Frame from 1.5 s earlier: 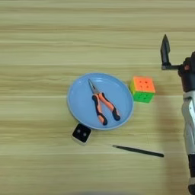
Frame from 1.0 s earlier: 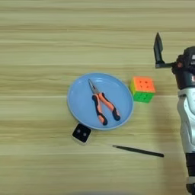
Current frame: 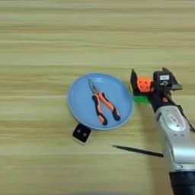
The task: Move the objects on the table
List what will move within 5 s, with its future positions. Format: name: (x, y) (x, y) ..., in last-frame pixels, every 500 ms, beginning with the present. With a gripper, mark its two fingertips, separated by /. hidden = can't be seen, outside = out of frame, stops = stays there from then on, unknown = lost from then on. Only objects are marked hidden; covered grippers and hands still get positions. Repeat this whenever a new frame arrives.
multicoloured puzzle cube: (143, 89) (143, 89) (144, 89) (153, 83) (168, 82) (181, 87) stops
black robot gripper: (133, 69)/(163, 67) (132, 75)/(160, 74) (132, 82)/(157, 81) (141, 74)/(164, 74) (157, 70)/(179, 71) (169, 75)/(193, 75) (158, 77)/(187, 75) (139, 81)/(165, 74) (119, 84)/(144, 72) (114, 85)/(139, 71) (119, 83)/(144, 71)

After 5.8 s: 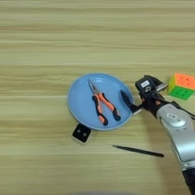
round blue plate: (101, 101) (109, 97) (117, 93) (122, 90) stops
orange and black pliers: (104, 104) (112, 99) (119, 95) (124, 92) stops
small black earring box: (81, 134) (81, 134) (81, 134) (81, 134) (81, 134) (81, 134) (81, 134) (81, 133) (83, 127) (92, 97) (103, 80)
black robot gripper: (121, 90)/(145, 75) (131, 86)/(156, 72) (141, 83)/(166, 69) (137, 67)/(165, 53) (102, 91)/(123, 68) (82, 138)/(93, 105) (74, 147)/(81, 116) (71, 143)/(76, 121) (73, 134)/(79, 116) (82, 101)/(91, 87) (94, 81)/(105, 70)

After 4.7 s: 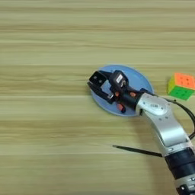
round blue plate: (122, 90) (122, 90) (122, 90) (122, 90) (122, 90) (122, 90) (122, 91) (124, 91) (126, 91) (126, 91) (128, 89)
orange and black pliers: (124, 92) (124, 92) (124, 92) (124, 92) (124, 92) (124, 92) (125, 92) (127, 93) (128, 92) (131, 91) (137, 89)
small black earring box: (97, 81) (107, 79) (106, 83) (105, 86) (105, 87) (105, 87) (106, 86) (108, 86) (109, 86) (109, 87) (111, 85)
black robot gripper: (87, 83)/(98, 71) (98, 79)/(109, 70) (97, 83)/(109, 75) (95, 85)/(107, 76) (95, 85)/(113, 72) (102, 85)/(125, 71) (110, 90)/(131, 78) (111, 94)/(131, 83) (113, 95)/(127, 84) (118, 93)/(130, 83) (126, 83)/(140, 77)

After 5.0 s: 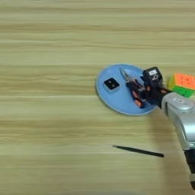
orange and black pliers: (137, 89) (137, 87) (133, 89) stops
black tweezers: (139, 151) (139, 151) (139, 151) (139, 151) (139, 151) (139, 151) (139, 151) (139, 151) (139, 151) (138, 150) (138, 141)
black robot gripper: (126, 83)/(140, 77) (133, 79)/(143, 73) (126, 67)/(137, 60) (114, 66)/(131, 54) (109, 99)/(124, 68) (120, 132)/(127, 95) (127, 163)/(127, 124) (131, 164)/(131, 128) (129, 156)/(130, 130) (128, 149)/(128, 134) (128, 140)/(128, 137)

